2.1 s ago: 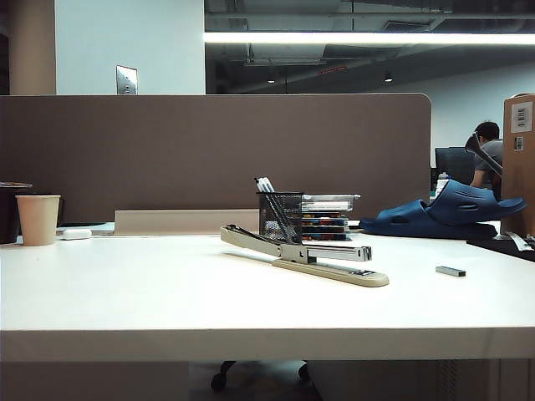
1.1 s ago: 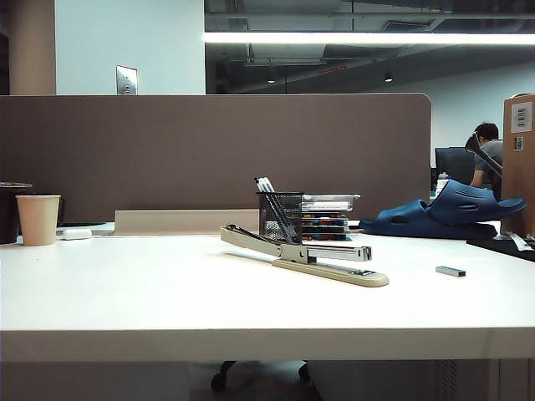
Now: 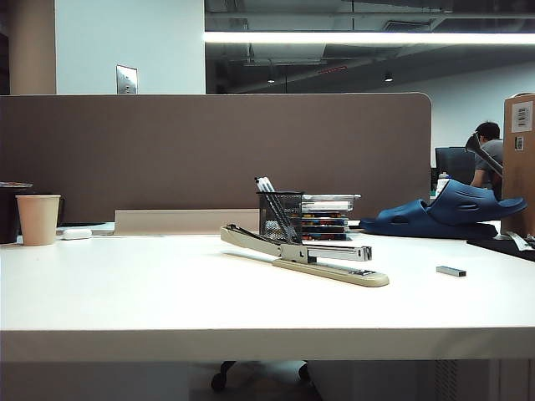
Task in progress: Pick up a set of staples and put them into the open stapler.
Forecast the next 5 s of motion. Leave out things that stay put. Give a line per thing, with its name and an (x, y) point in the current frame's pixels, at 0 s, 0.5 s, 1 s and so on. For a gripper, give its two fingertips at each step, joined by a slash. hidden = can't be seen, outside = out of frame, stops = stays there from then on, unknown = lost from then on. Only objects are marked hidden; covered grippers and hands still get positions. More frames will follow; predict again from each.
silver strip of staples: (451, 272) (451, 272) (451, 272) (451, 272) (451, 272) (451, 272) (451, 271) (454, 271) (445, 268) (360, 226) (336, 227)
robot's right gripper: outside outside (521, 113)/(522, 113) (449, 173)/(473, 180) (434, 242)/(457, 247) (450, 269)/(474, 271) (447, 271)/(470, 271) (449, 273)/(462, 272) (441, 268)/(448, 268) (357, 224)/(362, 226) (332, 226)/(337, 228)

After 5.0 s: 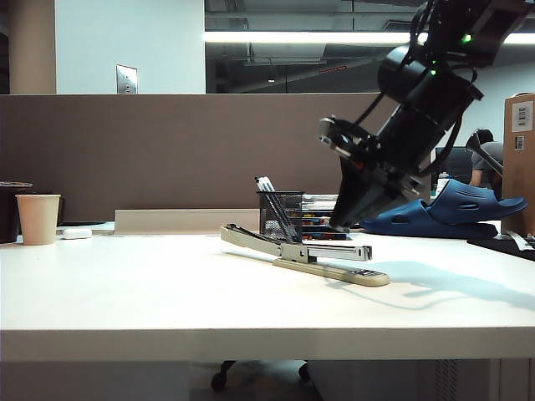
silver strip of staples: (336, 227) (335, 242) (336, 247) stops
robot's right gripper: (331, 225)/(337, 227) (330, 241)/(335, 243) (329, 245)/(339, 248) (333, 246)/(341, 248) (324, 221)/(337, 225) (412, 124)/(412, 124) (523, 32)/(524, 32) outside outside outside outside

